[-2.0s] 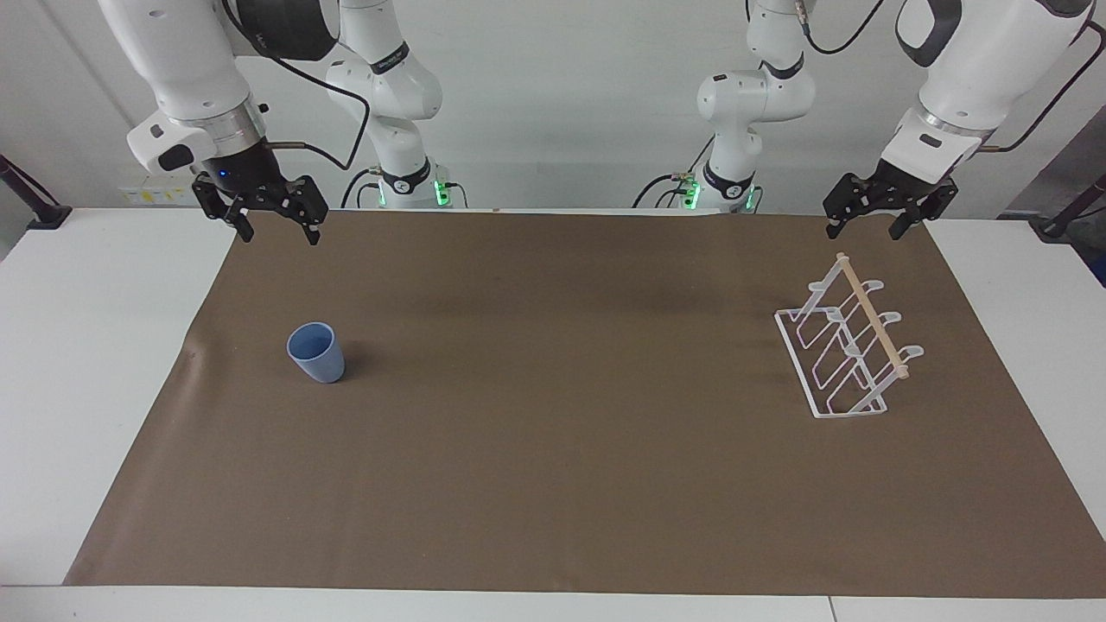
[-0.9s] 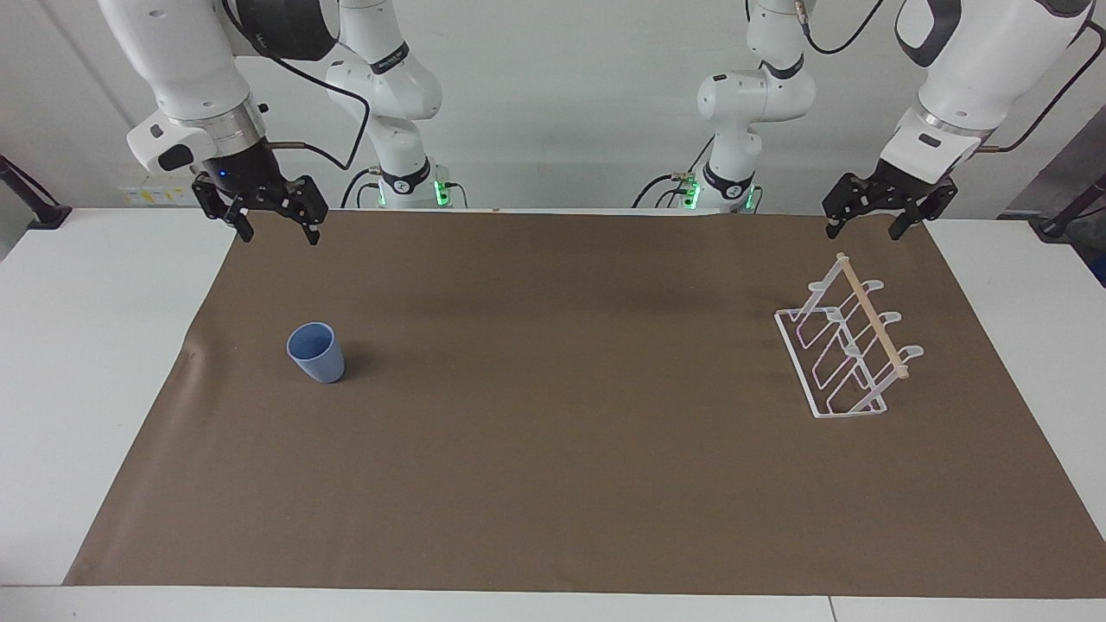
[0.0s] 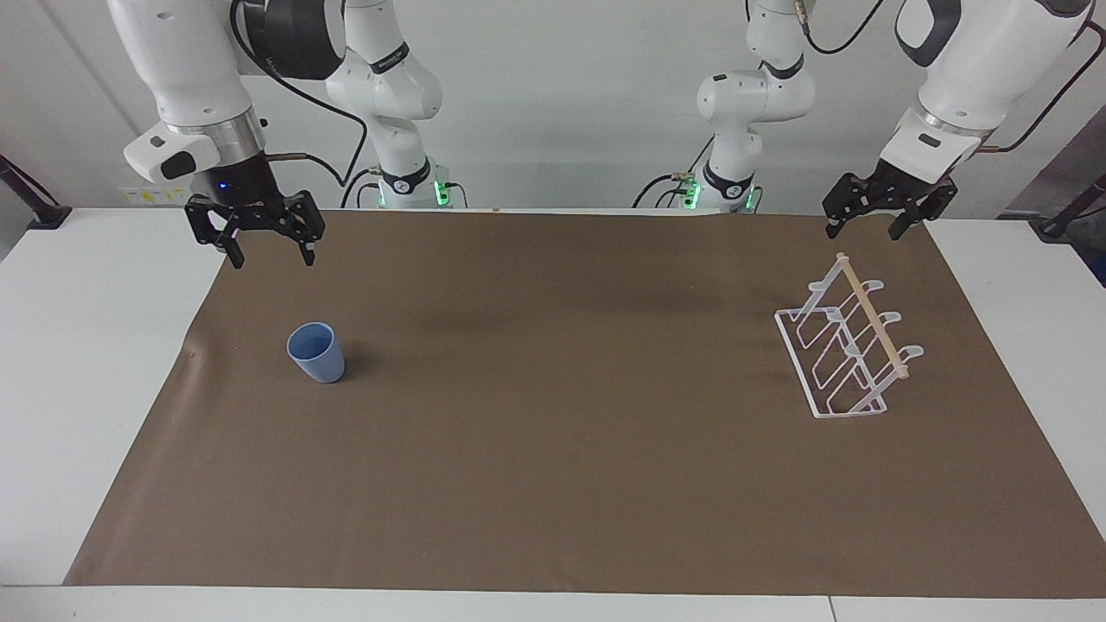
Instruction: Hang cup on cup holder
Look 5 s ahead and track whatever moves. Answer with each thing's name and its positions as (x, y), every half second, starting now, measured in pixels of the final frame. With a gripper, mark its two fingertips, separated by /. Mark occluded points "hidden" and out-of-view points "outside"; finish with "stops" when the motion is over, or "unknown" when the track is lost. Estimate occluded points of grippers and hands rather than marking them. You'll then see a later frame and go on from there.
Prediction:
robot's left gripper: (835, 233)/(893, 232) (834, 233)/(892, 233) (832, 232)/(890, 233) (828, 232)/(886, 233) (834, 237)/(894, 241) (828, 242)/(888, 247) (826, 242)/(885, 247) (822, 242)/(880, 247) (821, 242)/(879, 247) (812, 239)/(868, 245) (807, 239)/(857, 239)
robot's right gripper: (244, 266)/(310, 263) (279, 314)/(339, 310) (300, 351)/(354, 346) (315, 360)/(366, 356) (319, 358)/(369, 353) (326, 360)/(365, 356) (331, 358)/(357, 355) (334, 358)/(352, 356) (336, 357)/(339, 356) (337, 356)/(340, 356) (346, 347)/(348, 346)

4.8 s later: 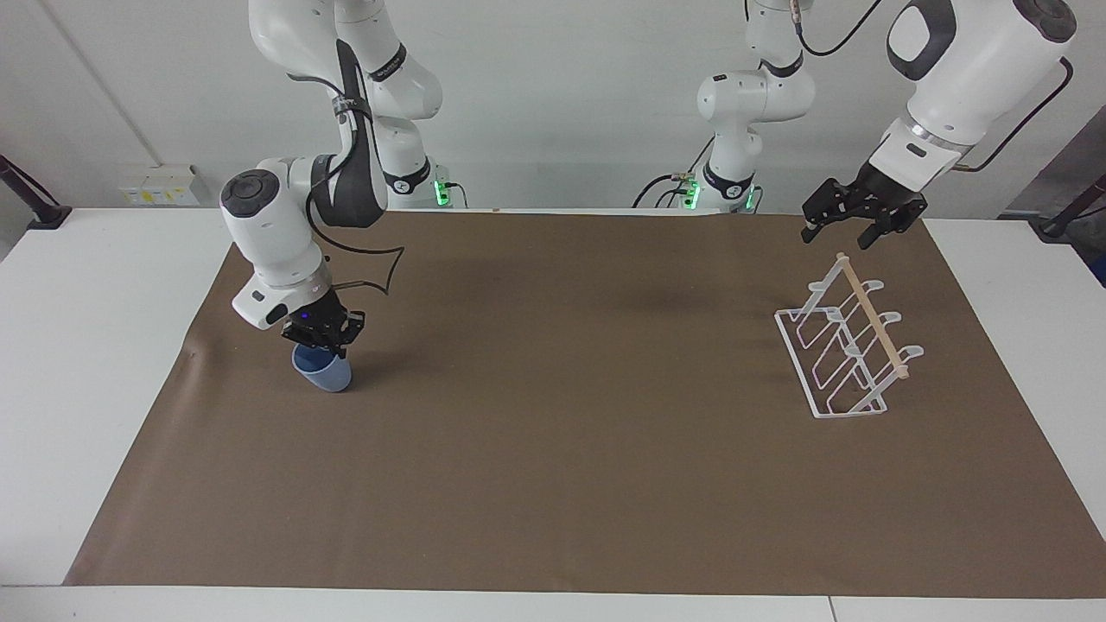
blue cup: (321, 363) (327, 338) (358, 304) (404, 285) (536, 251) (623, 219) (674, 198) (694, 192) stops
robot's left gripper: (810, 238)/(862, 242) (797, 239)/(838, 230) (785, 231)/(801, 213) (746, 220)/(764, 197) (727, 224)/(729, 187) (737, 232)/(721, 192) (739, 234)/(722, 193) (729, 227)/(714, 186) (731, 220)/(718, 179) (721, 219)/(708, 178) (719, 220)/(706, 180)
robot's right gripper: (340, 356)/(343, 356) (345, 322)/(348, 322) (375, 268)/(378, 268) (425, 265)/(428, 264) (557, 230)/(560, 229) (644, 197)/(647, 196) (683, 178)/(686, 177) (706, 167)/(708, 165) stops

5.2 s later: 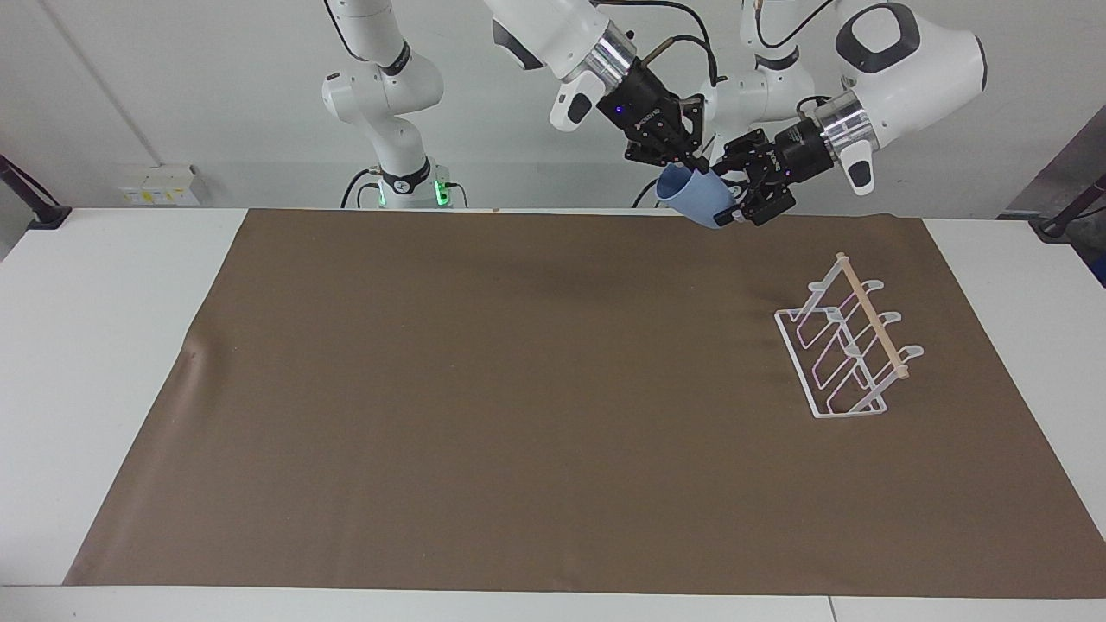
blue cup: (695, 195) (693, 195) (693, 195) (697, 194) (728, 200) (788, 219) (836, 238) (887, 273) (906, 307) (893, 328) (890, 333)
robot's left gripper: (719, 221)/(706, 181) (716, 221)/(705, 191) (716, 221)/(705, 191) (718, 222)/(709, 192) (752, 225)/(744, 196) (814, 238)/(809, 211) (862, 250)/(862, 223) (917, 278)/(921, 251) (933, 321)/(943, 291) (915, 339)/(926, 309) (909, 341)/(921, 311)
robot's right gripper: (704, 171)/(707, 170) (703, 171)/(706, 170) (703, 172)/(706, 170) (693, 176)/(715, 164) (673, 178)/(725, 148) (651, 198)/(703, 160) (581, 237)/(629, 202) (529, 253)/(579, 225) (493, 247)/(546, 231) (441, 236)/(498, 227) (369, 249)/(429, 240)

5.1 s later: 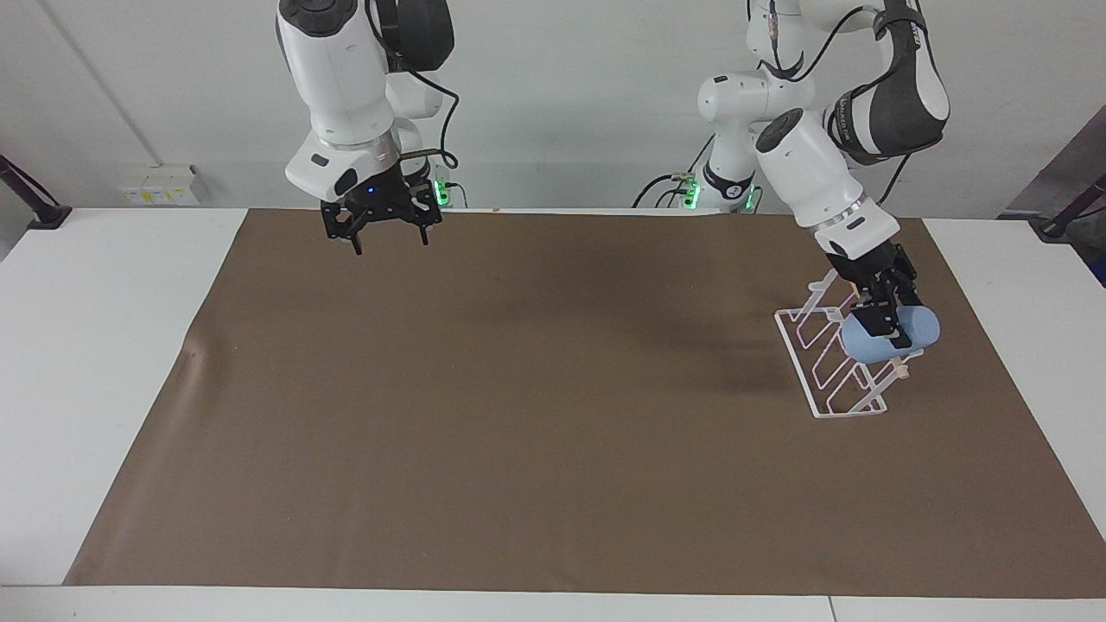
blue cup: (890, 333) (883, 335) (882, 337) (872, 338) (855, 353) (834, 367) stops
robot's left gripper: (908, 342)/(920, 311) (902, 344)/(913, 313) (900, 344)/(911, 315) (889, 346)/(900, 316) (882, 347)/(895, 316) (867, 353)/(885, 316) (851, 362)/(860, 328) (858, 344)/(861, 309) (838, 308)/(868, 275) (831, 285)/(874, 260) (841, 268)/(894, 254)
robot's right gripper: (361, 250)/(422, 242) (338, 252)/(399, 246) (319, 255)/(381, 250) (261, 257)/(325, 254) (262, 257)/(326, 254) (278, 255)/(340, 252) (280, 251)/(338, 256) (282, 251)/(339, 257) (285, 246)/(342, 252) stops

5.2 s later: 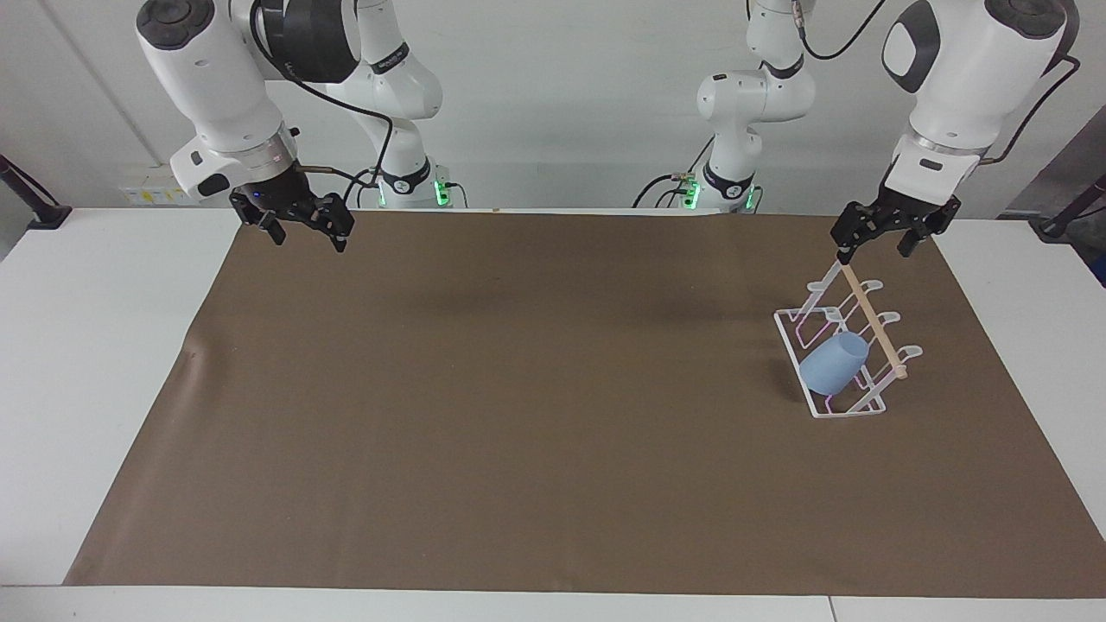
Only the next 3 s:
robot's left gripper: (847, 260)/(903, 250) (834, 241)/(892, 237) (828, 238)/(884, 237) (834, 229)/(892, 231) (838, 227)/(896, 229) stops

